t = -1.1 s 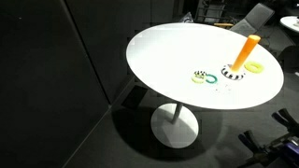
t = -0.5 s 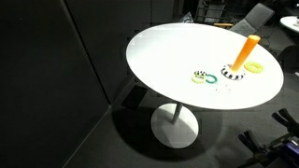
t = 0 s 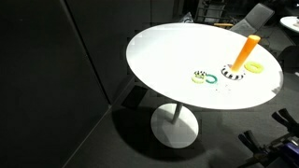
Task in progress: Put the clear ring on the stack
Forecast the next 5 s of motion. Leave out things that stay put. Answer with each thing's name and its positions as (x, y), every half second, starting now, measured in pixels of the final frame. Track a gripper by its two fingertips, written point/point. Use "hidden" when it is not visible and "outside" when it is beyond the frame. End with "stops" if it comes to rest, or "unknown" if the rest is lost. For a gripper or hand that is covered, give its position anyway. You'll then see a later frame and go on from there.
gripper: outside outside outside outside (294, 65)/(275, 69) (271, 69)/(251, 73) (252, 70)/(234, 75) (246, 72)/(229, 77) (244, 77)/(227, 82) (238, 81)/(222, 85) (233, 83)/(218, 87)

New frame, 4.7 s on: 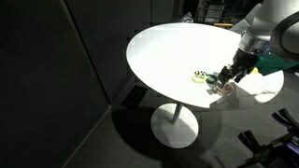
clear ring: (223, 88) (223, 88) (223, 88) (225, 85) (232, 77) (244, 60) (254, 43) (259, 35) (258, 34) (257, 36) (255, 44)
gripper: (236, 82)/(220, 87) (231, 83)/(216, 88) (229, 85)/(215, 90) (229, 84)/(215, 88) (239, 74)/(223, 78) (250, 57)/(233, 60) (260, 41)/(241, 42) (267, 33)/(248, 34) (270, 31)/(251, 31) (265, 35)/(246, 36) (267, 40)/(247, 40)

